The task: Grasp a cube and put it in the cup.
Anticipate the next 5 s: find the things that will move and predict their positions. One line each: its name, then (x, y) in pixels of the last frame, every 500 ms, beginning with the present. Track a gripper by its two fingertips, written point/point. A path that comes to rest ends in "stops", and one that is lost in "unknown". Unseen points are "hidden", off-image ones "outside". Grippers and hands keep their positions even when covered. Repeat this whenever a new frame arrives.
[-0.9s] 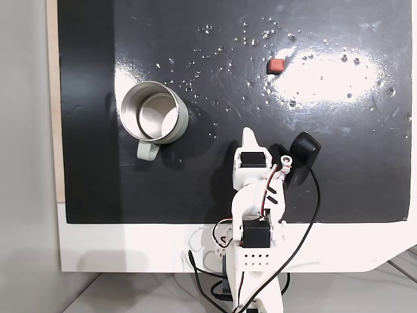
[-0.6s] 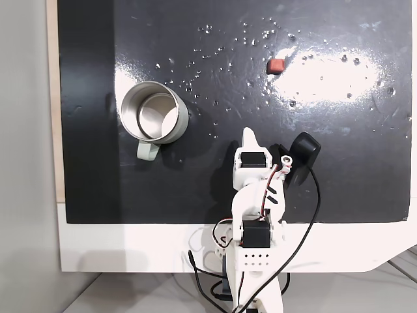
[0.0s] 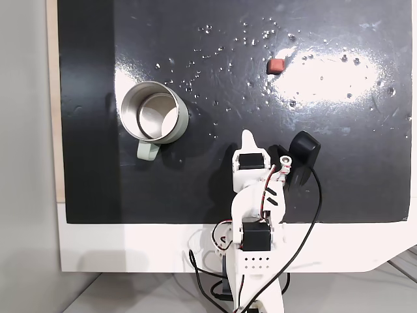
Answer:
gripper: (250, 132)/(250, 132) (245, 112)/(245, 112) (244, 81)/(244, 81) (243, 63)/(243, 63) (260, 60)/(260, 60) (271, 59)/(271, 59) (270, 60)/(271, 58) (274, 65)/(283, 43) (277, 69)/(286, 48) (275, 71)/(284, 51) (271, 74)/(279, 55)

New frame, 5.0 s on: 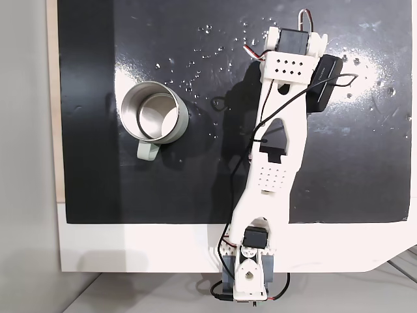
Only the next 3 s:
gripper: (271, 74)/(279, 55) (271, 74)/(274, 69) (269, 62)/(271, 56) (279, 50)/(282, 42) (248, 54)/(250, 46) (162, 81)/(159, 74) (141, 115)/(137, 109)

